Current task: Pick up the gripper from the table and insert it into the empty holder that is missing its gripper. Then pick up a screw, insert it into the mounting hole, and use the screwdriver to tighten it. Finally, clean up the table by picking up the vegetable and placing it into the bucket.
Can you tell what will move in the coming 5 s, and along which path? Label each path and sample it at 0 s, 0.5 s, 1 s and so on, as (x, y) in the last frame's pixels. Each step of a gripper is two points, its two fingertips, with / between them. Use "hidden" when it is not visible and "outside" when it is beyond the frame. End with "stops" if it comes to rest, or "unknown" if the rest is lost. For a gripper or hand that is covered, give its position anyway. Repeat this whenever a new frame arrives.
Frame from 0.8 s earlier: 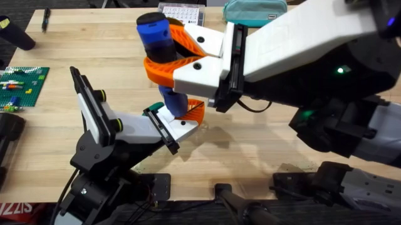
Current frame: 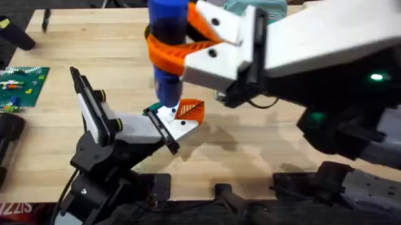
blue and black electric screwdriver: (168, 47) (165, 47) (155, 47) (149, 47) (149, 48) (151, 51) (153, 53) stops
robot's right gripper: (153, 21)/(153, 19) (152, 31)/(153, 30) (132, 23)/(132, 22) (128, 28)/(128, 26) (128, 29)/(128, 27) (131, 32)/(132, 30) (133, 36)/(133, 34) (133, 36)/(133, 34) (133, 36)/(133, 34) (133, 36)/(133, 35) (134, 40)/(134, 39)

